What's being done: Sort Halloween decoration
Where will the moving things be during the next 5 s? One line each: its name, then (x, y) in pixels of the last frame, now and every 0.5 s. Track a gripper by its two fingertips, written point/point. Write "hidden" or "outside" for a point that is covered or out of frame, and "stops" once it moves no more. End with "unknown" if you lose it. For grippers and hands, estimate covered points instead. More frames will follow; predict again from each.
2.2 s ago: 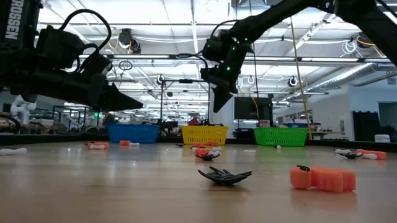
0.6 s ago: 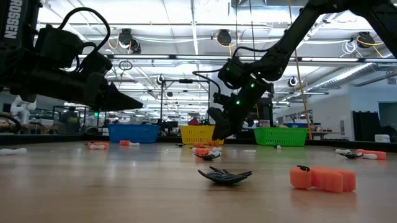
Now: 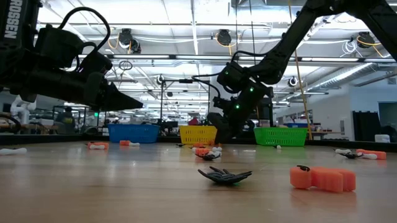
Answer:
robot's left gripper: (141, 105)/(141, 105) (141, 105)/(141, 105) (141, 105)/(141, 105) (141, 105)/(141, 105) (141, 107)/(141, 107) (141, 107)/(141, 107) (140, 109)/(140, 109) (141, 109)/(141, 109) (144, 101)/(144, 101) (151, 133)/(151, 133) (104, 139)/(104, 139)
robot's right gripper: (216, 143)/(219, 143) (222, 145)/(222, 145) (216, 137)/(218, 136) (210, 141)/(212, 139) (216, 143)/(216, 142) (204, 110)/(205, 110) (202, 129)/(203, 129) (199, 116)/(202, 116) (215, 104)/(215, 104) (244, 92)/(244, 92) (244, 90)/(244, 90)

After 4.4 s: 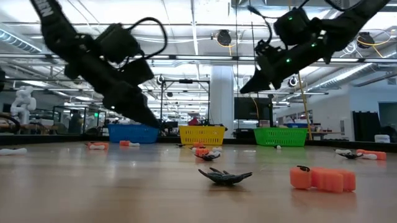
black toy spider: (91, 144) (91, 144) (91, 144) (90, 144) (90, 144) (90, 143) (96, 138) (125, 117) (136, 108) hidden hidden
robot's left gripper: (159, 127)/(159, 127) (113, 137)/(113, 137) (95, 144)/(95, 144) (98, 138)/(92, 139) (93, 140)/(87, 143) (90, 149)/(86, 152) (102, 141)/(102, 141) (123, 112)/(123, 112) (136, 119)/(136, 119) (135, 133)/(135, 133) (138, 112)/(140, 113)

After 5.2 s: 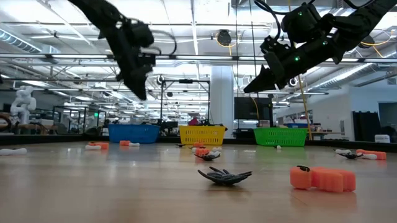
robot's left gripper: (144, 99)/(146, 99) (146, 93)/(146, 93) (113, 100)/(113, 100) (99, 131)/(98, 131) (94, 150)/(92, 153) (90, 157)/(90, 157) (123, 135)/(123, 135) (183, 97)/(183, 97) (221, 81)/(221, 81) (253, 93)/(253, 93) (270, 103)/(270, 103)
robot's right gripper: (244, 91)/(244, 91) (244, 90)/(244, 90) (237, 75)/(237, 75) (236, 72)/(236, 72) (236, 73)/(236, 73) (236, 73)/(236, 73) (236, 73)/(236, 73) (241, 68)/(241, 68) (256, 45)/(256, 45) (258, 48)/(258, 48) (258, 48)/(258, 48)

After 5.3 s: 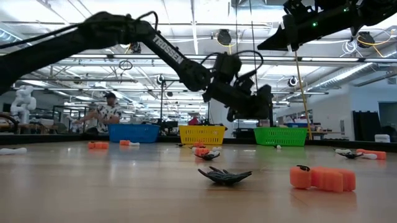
robot's left gripper: (270, 115)/(270, 115) (268, 119)/(268, 119) (265, 120)/(266, 119) (268, 112)/(270, 111) (271, 123)/(271, 123) (254, 98)/(254, 98) (210, 98)/(210, 98) (181, 100)/(181, 100) (165, 113)/(165, 113) (165, 112)/(165, 112) (164, 116)/(164, 116)
robot's right gripper: (257, 48)/(257, 48) (257, 48)/(257, 48) (257, 47)/(257, 47) (257, 47)/(257, 47) (257, 48)/(257, 48) (256, 53)/(256, 53) (251, 77)/(251, 77) (300, 95)/(299, 98) (341, 131)/(333, 134) (358, 159)/(346, 160) (361, 163)/(354, 163)

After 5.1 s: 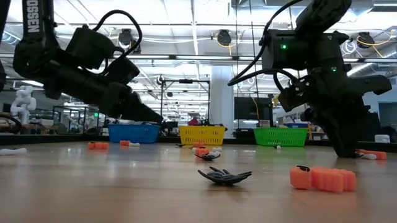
black toy spider: (352, 155) (285, 128) (222, 106) (176, 99) (143, 102) (136, 112) hidden hidden hidden hidden hidden
robot's left gripper: (161, 119)/(161, 119) (143, 113)/(143, 113) (138, 109)/(138, 109) (137, 107)/(137, 107) (131, 103)/(131, 103) (131, 102)/(131, 102) (131, 101)/(131, 101) (130, 104)/(130, 104) stops
robot's right gripper: (362, 163)/(357, 163) (323, 137)/(323, 137) (213, 97)/(213, 97) (165, 84)/(165, 84) (144, 97)/(144, 97) (141, 113)/(141, 113) (144, 115)/(146, 116) (146, 102)/(152, 104) (152, 102)/(153, 103) (148, 108)/(150, 109) (141, 92)/(142, 92)

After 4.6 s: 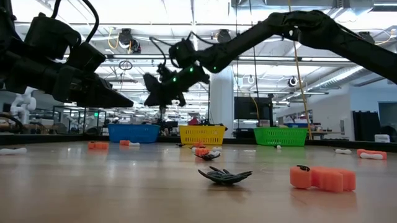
robot's left gripper: (130, 104)/(130, 104) (129, 106)/(129, 106) (130, 105)/(130, 105) (136, 96)/(136, 96) (136, 91)/(136, 91) (130, 74)/(130, 74) (123, 70)/(123, 70) (119, 80)/(119, 80) (126, 87)/(126, 87) (148, 103)/(148, 103) (174, 116)/(174, 114)
robot's right gripper: (146, 102)/(148, 104) (142, 96)/(142, 96) (170, 88)/(170, 88) (217, 90)/(217, 90) (230, 96)/(230, 96) (230, 96)/(230, 96) (230, 96)/(230, 96) (231, 100)/(231, 100) (230, 96)/(230, 96) (229, 88)/(229, 88) (229, 88)/(229, 88)

